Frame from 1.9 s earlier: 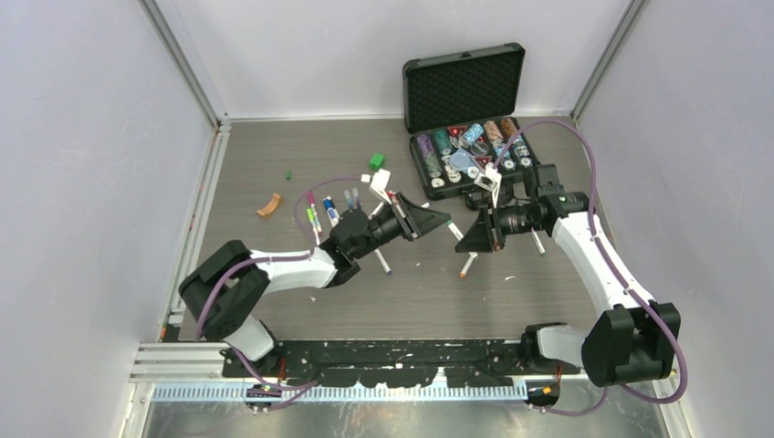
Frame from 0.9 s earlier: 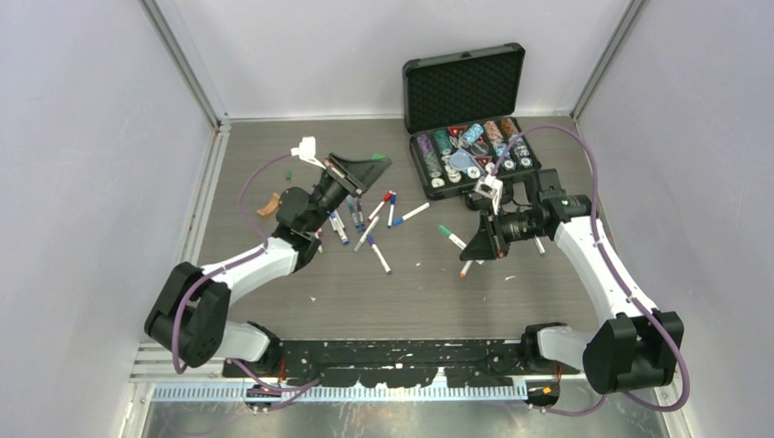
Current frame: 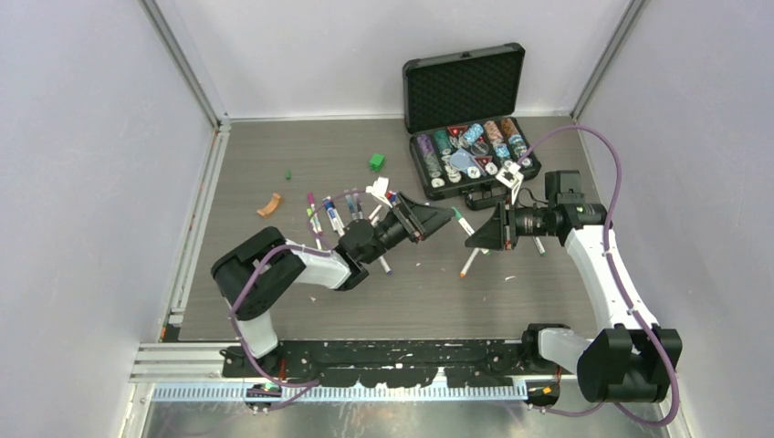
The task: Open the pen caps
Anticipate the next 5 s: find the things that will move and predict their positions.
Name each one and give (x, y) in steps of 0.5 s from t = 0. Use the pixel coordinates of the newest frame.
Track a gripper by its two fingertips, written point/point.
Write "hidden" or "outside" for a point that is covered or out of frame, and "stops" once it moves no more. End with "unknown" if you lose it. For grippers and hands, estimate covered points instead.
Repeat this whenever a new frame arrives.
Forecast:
robot's left gripper: (449, 216)/(453, 209) (459, 209)/(461, 205) (462, 211)/(463, 208) (462, 210)/(463, 210) (418, 178)/(419, 178) (371, 146)/(372, 145) (333, 163)/(335, 162) (297, 179)/(300, 178) stops
robot's right gripper: (466, 242)/(467, 241) (466, 242)/(467, 241) (466, 241)/(467, 240) (465, 241)/(467, 240) (463, 245)/(464, 243) (467, 247)/(468, 245) (477, 242)/(479, 240) stops

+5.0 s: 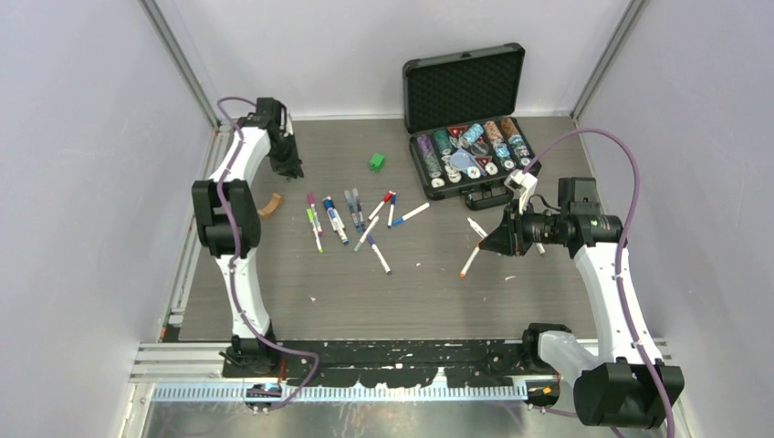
white marker body with green end: (484, 235) (484, 236) (484, 236) (484, 236) (484, 236) (484, 236) (484, 236) (485, 236) (486, 236) (517, 232) (545, 230)
robot's left gripper: (299, 176)/(301, 175) (291, 185)/(293, 184) (285, 190)/(287, 189) (289, 184)/(291, 183) (283, 168)/(286, 167) (289, 166)/(291, 165) (300, 159)/(303, 158) (297, 170)/(302, 169) (295, 166)/(304, 163) (278, 159)/(304, 150) (291, 200)/(315, 192)
robot's right gripper: (481, 244)/(483, 242) (481, 244)/(483, 242) (481, 246)/(483, 243) (481, 246)/(483, 243) (481, 246)/(483, 244) (481, 246)/(483, 244) (481, 246)/(483, 244) (481, 246)/(483, 244) (483, 245)/(485, 243) (517, 232)/(520, 231) (547, 236)/(551, 235)

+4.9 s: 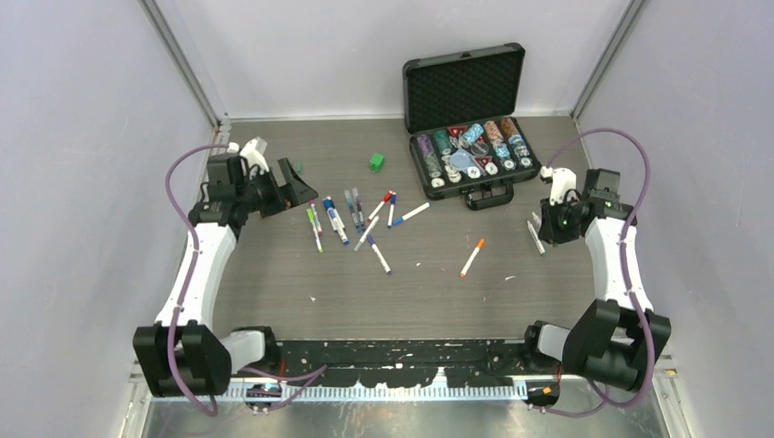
robot's left gripper: (292, 203)/(316, 193) (289, 198)/(314, 191) (289, 198)/(314, 191) (289, 198)/(314, 191) (289, 199)/(316, 191) (318, 207)/(343, 202) (385, 250)/(415, 258) (440, 264)/(470, 274) (458, 266)/(479, 275) (467, 261)/(482, 268) (466, 261)/(477, 266)
robot's right gripper: (542, 237)/(546, 235) (553, 246)/(557, 245) (552, 240)/(557, 238) (549, 237)/(561, 234) (551, 224)/(564, 222) (521, 210)/(535, 208) (511, 219)/(525, 217) (520, 215)/(535, 215) stops

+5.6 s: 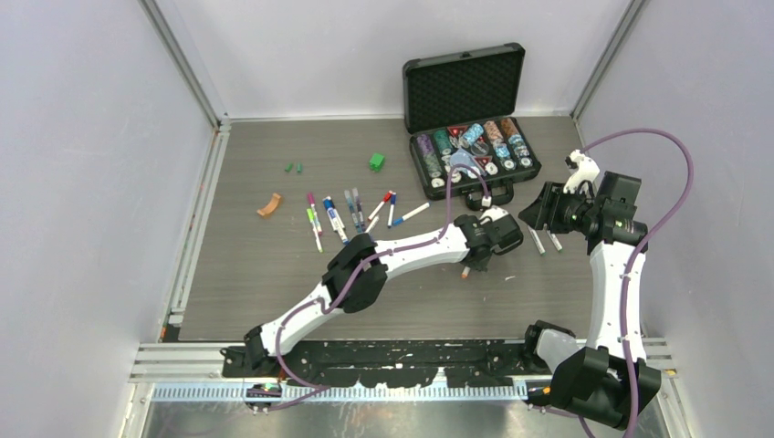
white marker body with orange end: (472, 260) (457, 251) (452, 229) (460, 208) (467, 204) (471, 206) (472, 206) (473, 215) stops
orange marker cap: hidden hidden (453, 198) (459, 183) (464, 179) (469, 181) (469, 182) (467, 189) stops
robot's left gripper: (468, 262)/(472, 263) (455, 259)/(457, 260) (445, 231)/(447, 231) (461, 208)/(462, 208) (466, 210)/(467, 210) (473, 212)/(474, 212) (470, 211)/(479, 210) (443, 192)/(463, 193) (458, 199)/(472, 201) (470, 196)/(474, 196) (472, 196)/(473, 196)
robot's right gripper: (521, 215)/(536, 215) (515, 216)/(530, 216) (490, 222)/(498, 221) (471, 224)/(476, 223) (466, 227)/(470, 225) (466, 226)/(469, 226) (467, 226)/(468, 226) (470, 234)/(471, 233) (470, 239)/(470, 238) stops

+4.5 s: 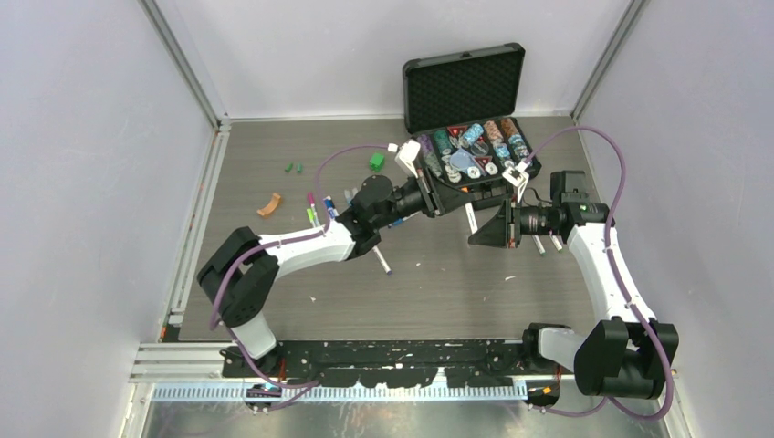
white marker body with orange end: (473, 220) (474, 219) (481, 226) (483, 226) (483, 225) (483, 226) (483, 226) (478, 234) (491, 236) (509, 229) (517, 229)
orange marker cap: (466, 195) (467, 194) (474, 199) (474, 198) (475, 198) (475, 198) (475, 198) (395, 108) (395, 131) hidden (313, 182)
robot's left gripper: (470, 196)/(474, 196) (472, 196)/(474, 195) (480, 201)/(482, 201) (480, 202)/(482, 202) (480, 203)/(484, 202) (481, 202)/(484, 201) (480, 199)/(481, 199) (404, 107)/(404, 106) (389, 159)/(390, 159) (328, 193)/(330, 192) (318, 183)/(320, 183)
robot's right gripper: (469, 239)/(470, 238) (468, 241)/(471, 237) (466, 231)/(469, 228) (466, 227)/(467, 226) (466, 227)/(467, 226) (466, 228)/(467, 227) (466, 228)/(467, 227) (461, 238)/(462, 237) (479, 235)/(481, 234) (499, 229)/(502, 228) (503, 228)/(507, 227)

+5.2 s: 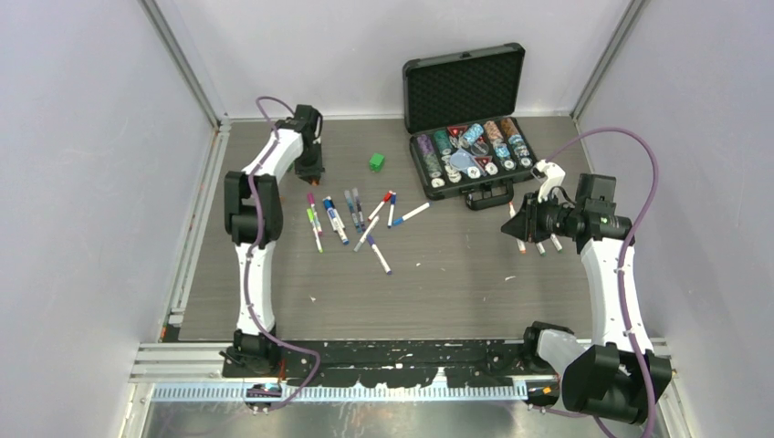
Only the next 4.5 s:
white marker body with orange end: (518, 229) (518, 229) (518, 229) (518, 229) (518, 229) (524, 228) (537, 230) (559, 230) (575, 224) (570, 223)
robot's left gripper: (314, 182)/(316, 182) (308, 173)/(310, 173) (305, 173)/(311, 173) (306, 173)/(312, 173) (310, 161)/(318, 159) (293, 193)/(320, 187) (285, 211)/(318, 212) stops
robot's right gripper: (504, 228)/(507, 227) (504, 228)/(508, 226) (505, 228)/(508, 226) (505, 228)/(508, 227) (505, 229)/(508, 228) (511, 228)/(515, 227) (525, 229)/(528, 229) (548, 236)/(552, 235) (570, 225)/(574, 223) (565, 225)/(570, 223)

